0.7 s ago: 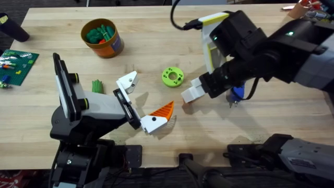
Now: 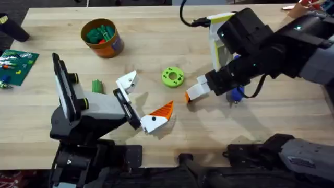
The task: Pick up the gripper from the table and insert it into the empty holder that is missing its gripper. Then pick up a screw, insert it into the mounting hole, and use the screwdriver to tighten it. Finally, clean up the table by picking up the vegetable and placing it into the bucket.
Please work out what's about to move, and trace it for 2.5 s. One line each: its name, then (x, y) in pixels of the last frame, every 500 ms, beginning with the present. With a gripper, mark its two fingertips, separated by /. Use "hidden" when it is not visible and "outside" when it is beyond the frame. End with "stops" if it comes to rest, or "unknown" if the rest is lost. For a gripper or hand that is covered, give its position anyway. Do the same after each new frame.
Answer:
right gripper: (190, 98)/(188, 93) (192, 99)/(189, 94) (198, 94)/(195, 89) (188, 98)/(186, 93) (178, 103)/(176, 98) (180, 103)/(178, 99)

